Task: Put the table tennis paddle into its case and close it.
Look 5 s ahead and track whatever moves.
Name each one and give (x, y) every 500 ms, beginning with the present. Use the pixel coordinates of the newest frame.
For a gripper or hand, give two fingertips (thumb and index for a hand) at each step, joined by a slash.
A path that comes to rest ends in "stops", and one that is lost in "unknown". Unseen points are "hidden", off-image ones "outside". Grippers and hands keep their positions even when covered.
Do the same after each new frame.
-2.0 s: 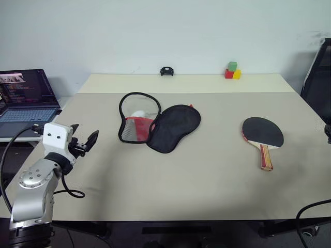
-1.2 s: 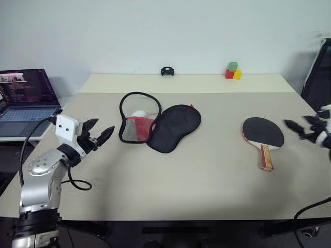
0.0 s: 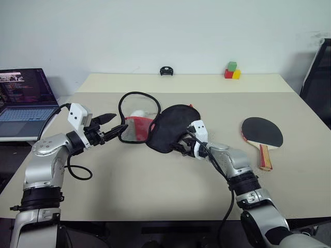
black and red paddle case: (158, 123) (156, 122) (165, 131) (177, 138) (184, 136) (189, 134) stops
white zipper charm: (139, 115) (137, 115) (141, 117) (149, 117) (155, 118) (159, 118) stops
left gripper: (116, 115)/(128, 125) (117, 115)/(129, 126) (131, 120)/(142, 131) (147, 121)/(156, 134) (155, 120)/(163, 133) (159, 120)/(167, 133) (160, 121)/(168, 134) (162, 122)/(170, 136) (168, 123)/(173, 138) (170, 122)/(175, 137) (174, 121)/(179, 137)
right gripper: (170, 145)/(181, 138) (163, 143)/(173, 137) (182, 152)/(185, 150) (202, 156)/(204, 154) (213, 150)/(215, 148) (219, 148)/(223, 145) (221, 145)/(231, 139) (236, 138)/(250, 129) (251, 142)/(267, 132) (256, 147)/(268, 137) (255, 149)/(265, 142)

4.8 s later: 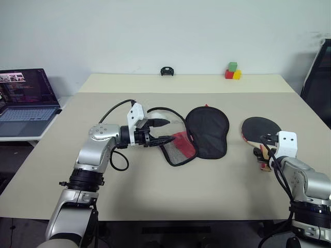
table tennis paddle: (263, 138) (259, 138) (259, 135) (237, 121) (214, 115) (205, 121) (204, 124) (204, 125) (204, 125) (206, 125) (208, 126)
left gripper: (170, 122)/(176, 137) (180, 120)/(184, 137) (173, 118)/(178, 135) (160, 118)/(166, 134) (152, 120)/(159, 135) (152, 120)/(159, 135) (152, 121)/(159, 136) (148, 122)/(156, 136) (143, 125)/(152, 137) (141, 128)/(151, 138) (140, 131)/(150, 139)
right gripper: (255, 149)/(267, 141) (254, 148)/(263, 143) (255, 147)/(264, 142) (235, 135)/(244, 131) (213, 130)/(221, 127) (204, 135)/(212, 132) (200, 136)/(211, 131) (195, 130)/(210, 121) (199, 128)/(216, 117) (206, 128)/(221, 117) (213, 129)/(226, 116)

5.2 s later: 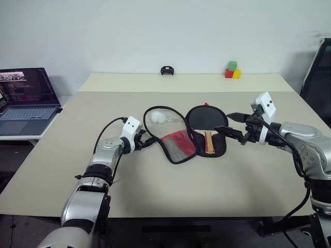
black and red paddle case: (187, 133) (202, 127) (206, 129) (208, 129) (207, 129) (203, 129) (202, 128) (189, 134) (178, 154) (181, 166) (183, 171)
table tennis paddle: (207, 126) (209, 125) (207, 125) (209, 125) (207, 125) (204, 125) (202, 125) (189, 132) (178, 151) (181, 162) (183, 166)
white zipper charm: (159, 117) hidden (158, 116) (160, 117) (159, 117) (156, 117) (155, 118) (151, 118) (155, 121) (157, 128) (157, 130)
left gripper: (146, 131)/(156, 139) (179, 111)/(188, 122) (190, 108)/(199, 120) (160, 110)/(169, 122) (152, 108)/(160, 121) (151, 107)/(160, 120) (141, 123)/(149, 136) (139, 143)/(145, 158) (138, 163)/(141, 180) (138, 165)/(141, 182) (140, 166)/(142, 184)
right gripper: (214, 128)/(227, 115) (225, 125)/(239, 113) (227, 126)/(242, 115) (219, 129)/(233, 122) (216, 133)/(230, 128) (211, 134)/(223, 130) (209, 134)/(215, 133) (195, 141)/(200, 142) (186, 160)/(190, 161) (188, 172)/(193, 173) (189, 178)/(194, 179)

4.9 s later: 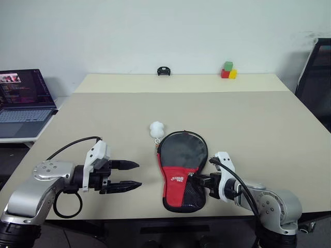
left gripper: (140, 165)/(142, 183) (141, 167)/(144, 185) (145, 167)/(147, 186) (145, 168)/(148, 186) (142, 153)/(149, 168) (136, 144)/(146, 156) (137, 126)/(152, 135) (151, 121)/(165, 127) (157, 126)/(171, 132) (153, 130)/(163, 134) (153, 130)/(161, 133)
right gripper: (189, 177)/(193, 178) (190, 180)/(195, 182) (189, 181)/(195, 181) (192, 178)/(208, 176) (191, 163)/(207, 154) (172, 164)/(186, 152) (166, 164)/(180, 153) (163, 164)/(177, 152) (163, 163)/(177, 151) (164, 161)/(179, 150) (169, 162)/(182, 151)

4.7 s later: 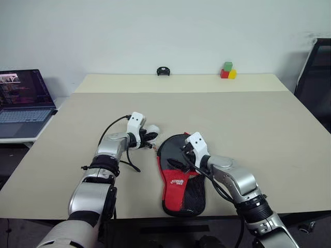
black and red paddle case: (184, 174) (184, 175) (185, 175) (187, 175) (191, 176) (193, 176) (192, 176) stops
table tennis paddle: (184, 168) (185, 169) (186, 170) (187, 170) (191, 171) stops
white zipper charm: (152, 132) (158, 130) (164, 126) (167, 117) hidden hidden hidden (207, 134) (206, 132) (204, 133) (203, 132)
white VR controller: hidden hidden hidden hidden hidden (34, 98) (33, 131) (3, 122) hidden hidden hidden
left gripper: (149, 131)/(158, 134) (155, 128)/(163, 132) (161, 124)/(169, 128) (166, 116)/(172, 119) (180, 113)/(184, 115) (195, 115)/(199, 118) (206, 125)/(209, 128) (205, 133)/(208, 137) (190, 133)/(195, 141) (172, 135)/(178, 147) (177, 142)/(184, 156)
right gripper: (167, 159)/(181, 149) (170, 163)/(183, 153) (172, 166)/(185, 156) (174, 166)/(188, 156) (181, 165)/(195, 156) (185, 167)/(198, 158) (184, 167)/(198, 159) (182, 167)/(196, 158) (185, 167)/(199, 158) (190, 168)/(204, 159) (200, 161)/(213, 152)
human hand: outside outside outside outside outside (32, 78)/(43, 107) (43, 116)/(61, 125) (6, 109)/(26, 121) outside outside outside

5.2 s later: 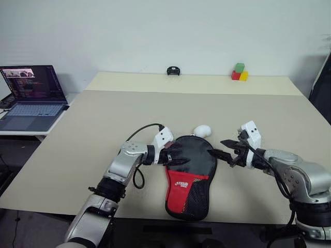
white zipper charm: (202, 131) (200, 131) (198, 131) (199, 131) (212, 131) (228, 151) (233, 186) (226, 222) (213, 236) (213, 218) (200, 218)
left gripper: (183, 146)/(190, 160) (186, 149)/(192, 164) (186, 151)/(192, 166) (184, 149)/(191, 164) (184, 149)/(190, 164) (186, 149)/(192, 164) (189, 150)/(195, 165) (192, 150)/(198, 165) (198, 150)/(204, 165) (201, 150)/(207, 165) (194, 149)/(201, 164)
right gripper: (207, 150)/(220, 142) (197, 130)/(211, 126) (190, 127)/(204, 122) (191, 129)/(200, 125) (205, 130)/(212, 126) (221, 151)/(227, 146) (225, 187)/(230, 180) (217, 225)/(222, 215) (203, 240)/(209, 230) (200, 225)/(208, 210) (208, 197)/(217, 181)

